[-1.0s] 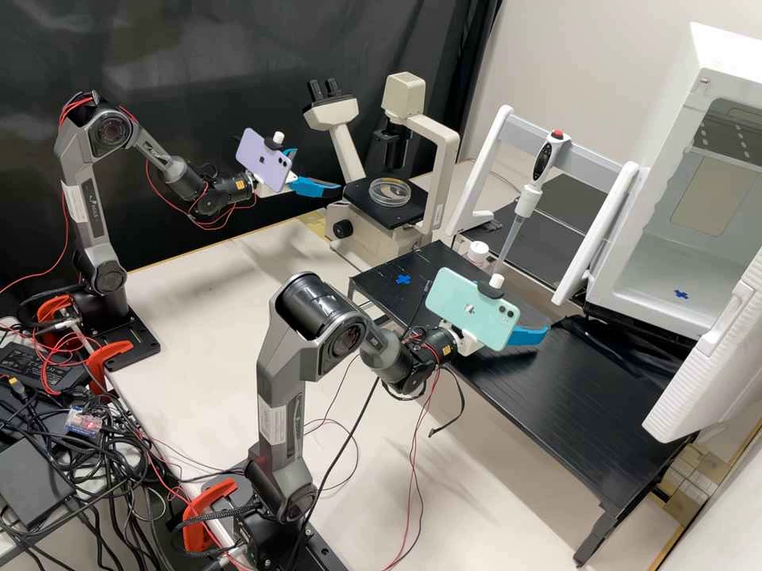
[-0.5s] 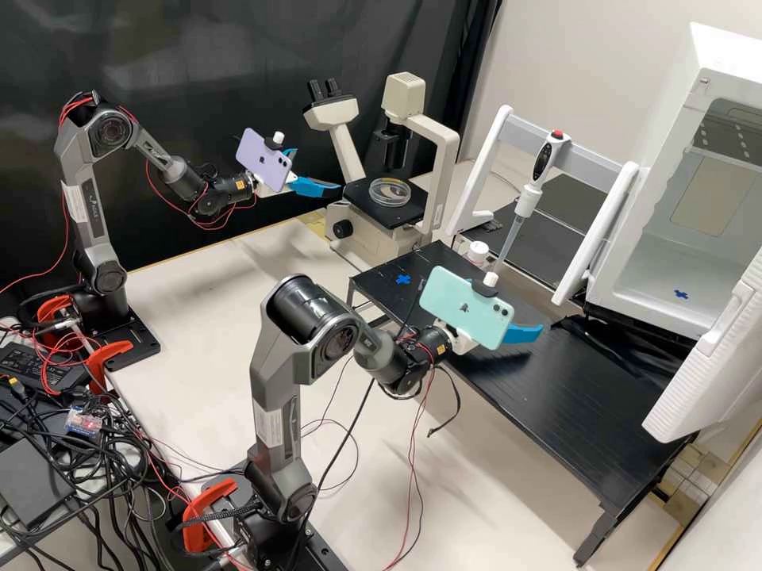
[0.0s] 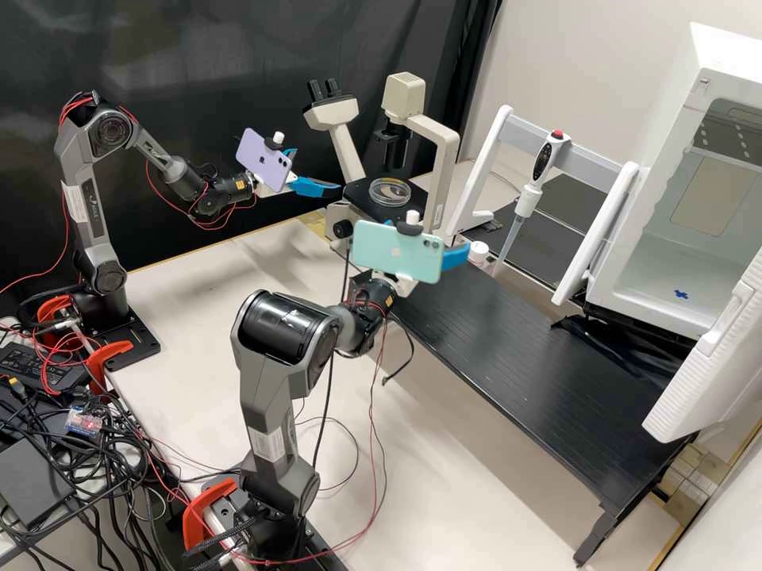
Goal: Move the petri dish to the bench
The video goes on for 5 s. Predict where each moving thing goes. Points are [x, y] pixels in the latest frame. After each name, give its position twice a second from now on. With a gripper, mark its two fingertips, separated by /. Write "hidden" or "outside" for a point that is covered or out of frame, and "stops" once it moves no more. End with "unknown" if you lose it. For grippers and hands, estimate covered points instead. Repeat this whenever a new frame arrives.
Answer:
robot's right gripper: [471, 249]/[394, 224] [423, 182]/[346, 177] [419, 171]/[346, 174] [431, 187]/[361, 183] [435, 190]/[366, 184] [432, 195]/[363, 186] [411, 192]/[379, 187] [411, 193]/[379, 188] [412, 193]/[380, 187] [411, 206]/[380, 200] [407, 215]/[373, 208]

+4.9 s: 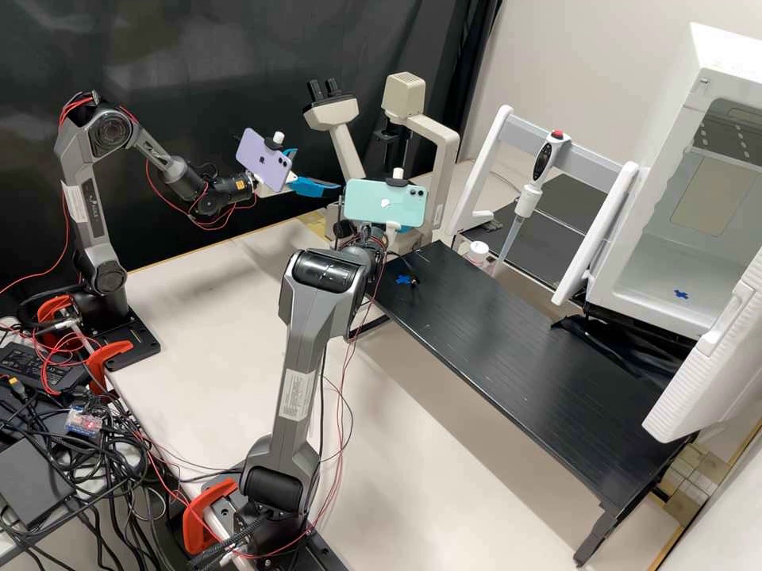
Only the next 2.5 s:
robot's right gripper: [409, 211]/[376, 204] [407, 235]/[372, 227] [416, 276]/[380, 265] [446, 292]/[371, 266] [442, 284]/[366, 262] [476, 263]/[397, 220]

